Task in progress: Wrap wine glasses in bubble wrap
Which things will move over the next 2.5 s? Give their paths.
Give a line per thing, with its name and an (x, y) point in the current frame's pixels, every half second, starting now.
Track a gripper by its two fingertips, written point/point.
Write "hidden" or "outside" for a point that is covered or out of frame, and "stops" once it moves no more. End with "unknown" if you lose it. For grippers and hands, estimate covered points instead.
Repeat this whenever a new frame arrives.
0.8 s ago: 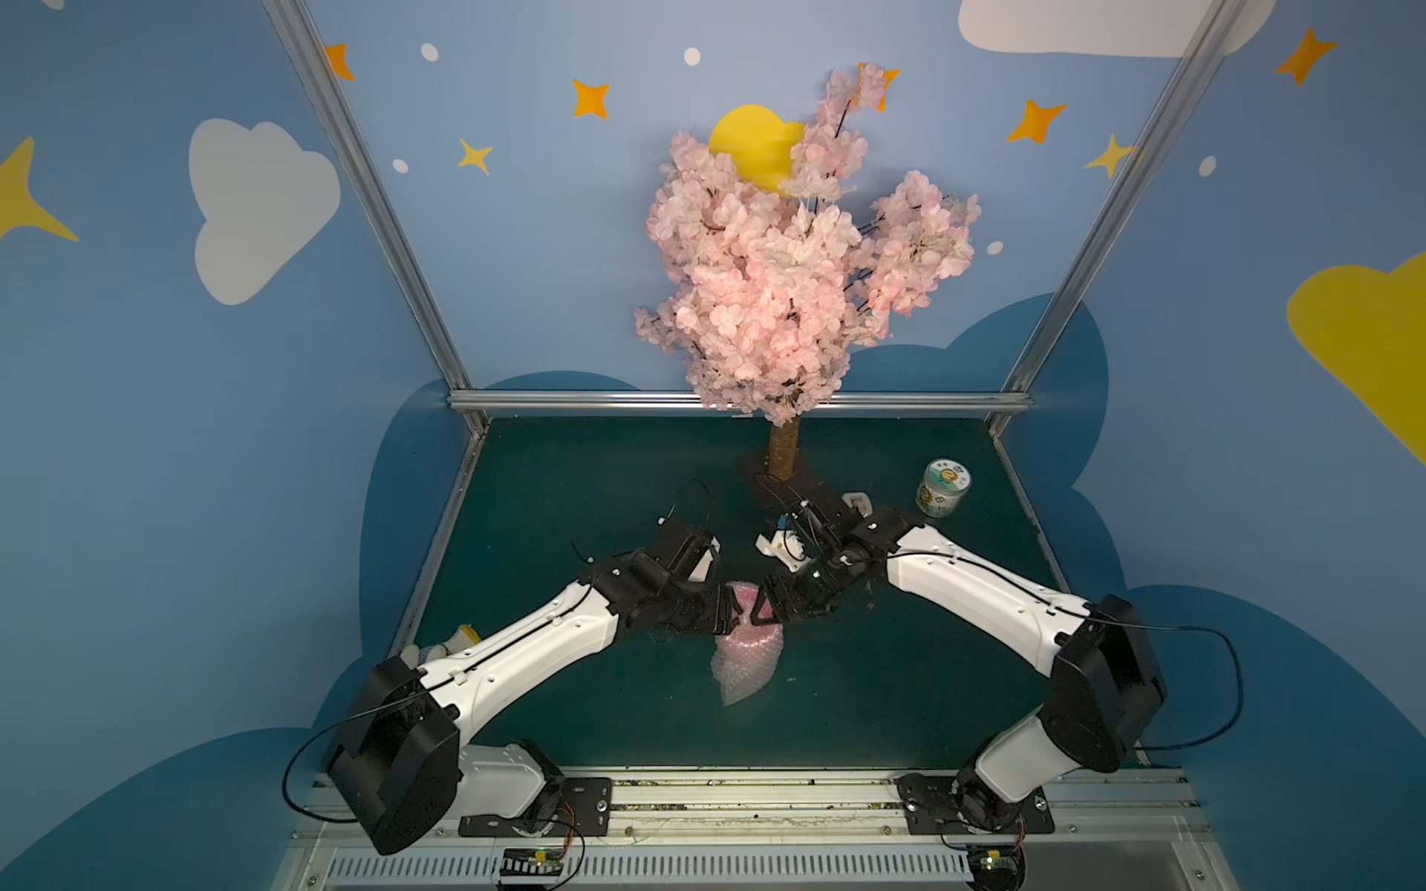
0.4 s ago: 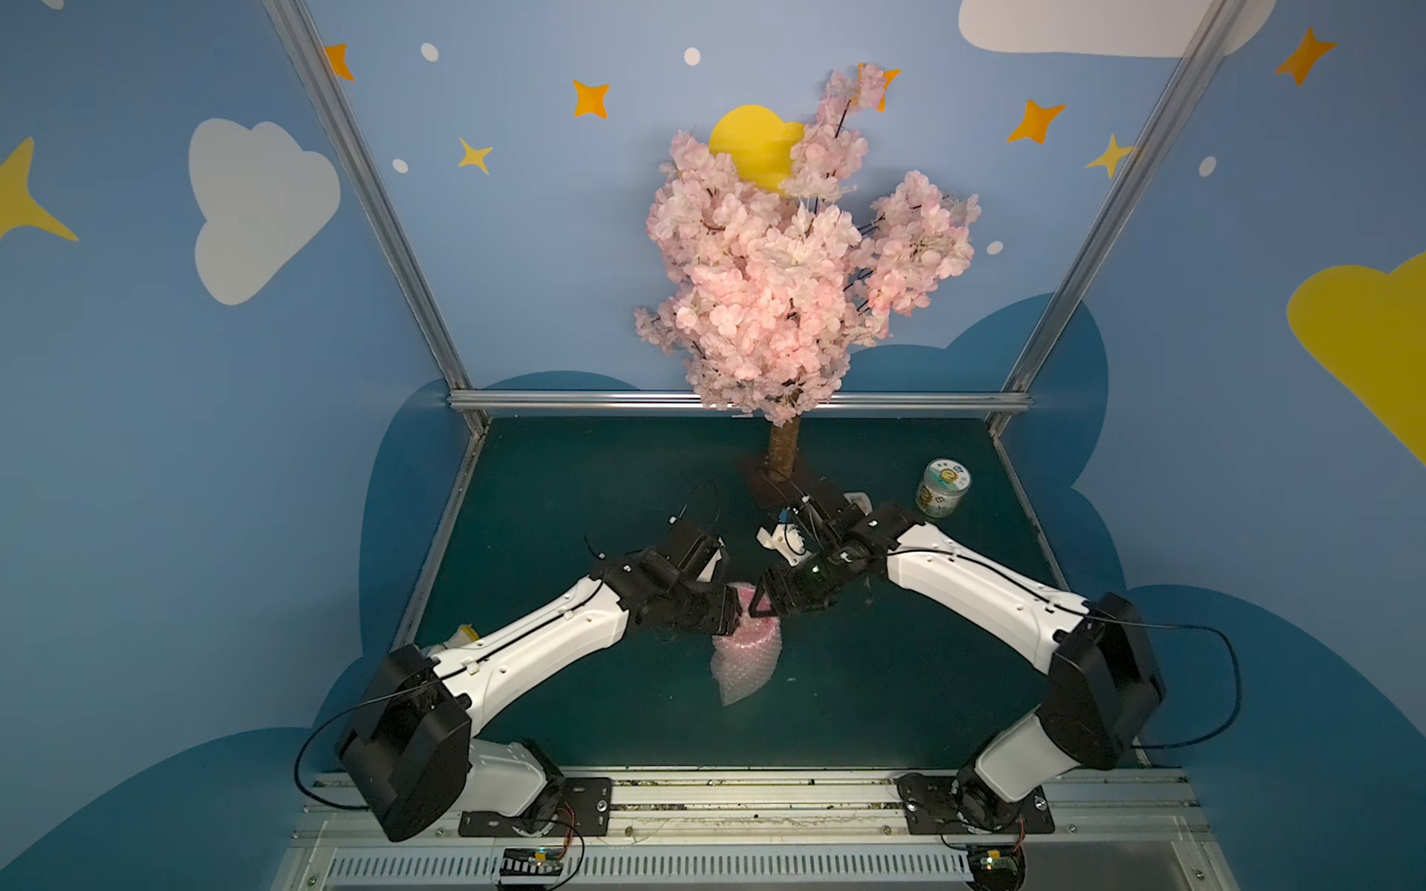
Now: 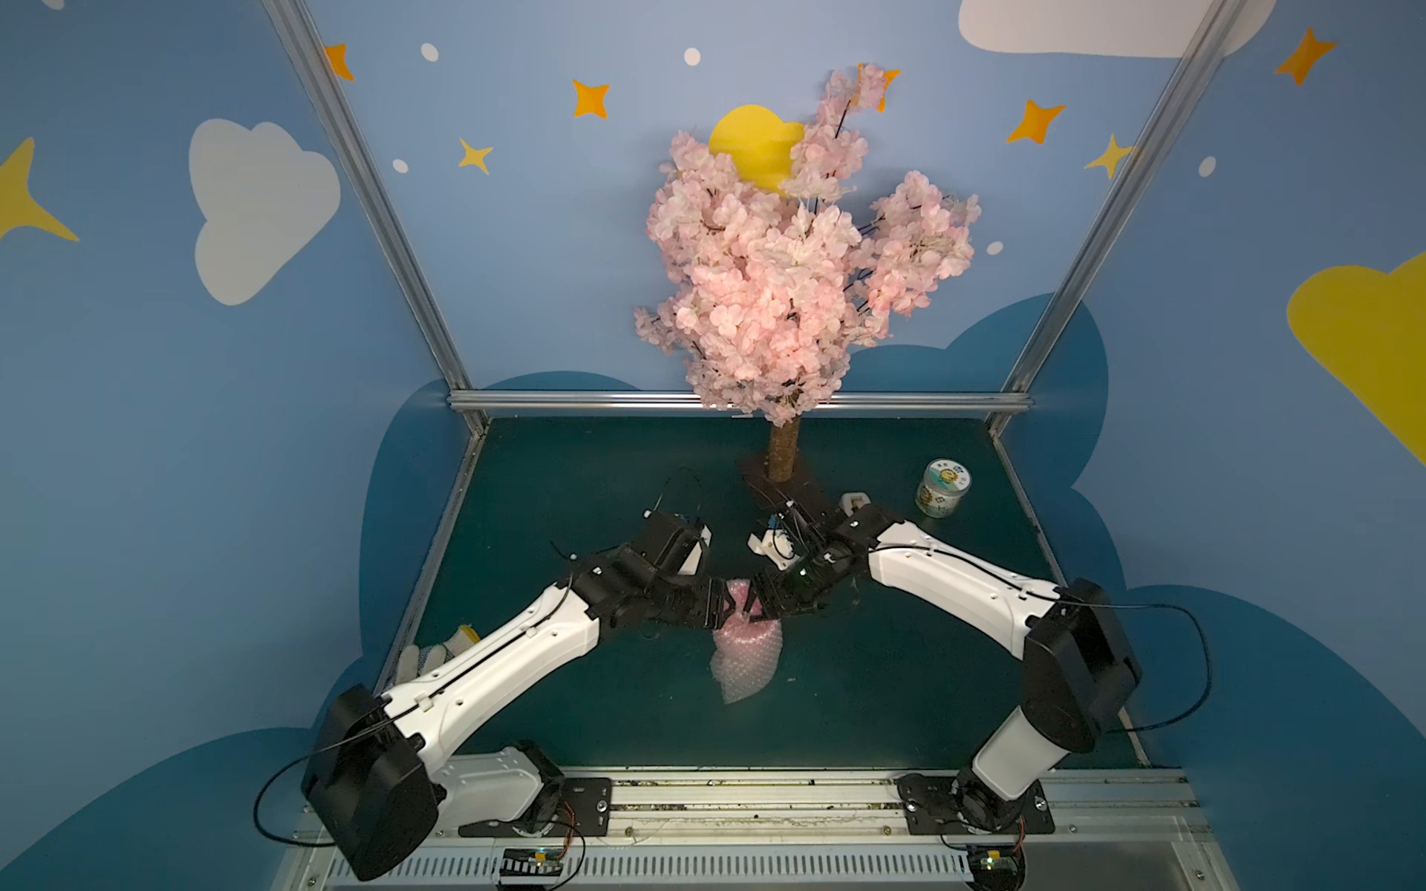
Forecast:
robot's left gripper: (697, 601)/(732, 604) (704, 595)/(735, 596) (707, 603)/(738, 605) (670, 542)/(713, 539) (533, 555)/(589, 550) (545, 556)/(596, 553)
robot's right gripper: (745, 618)/(773, 613) (745, 619)/(774, 613) (747, 612)/(776, 607) (806, 552)/(842, 548) (918, 564)/(968, 570) (911, 554)/(957, 558)

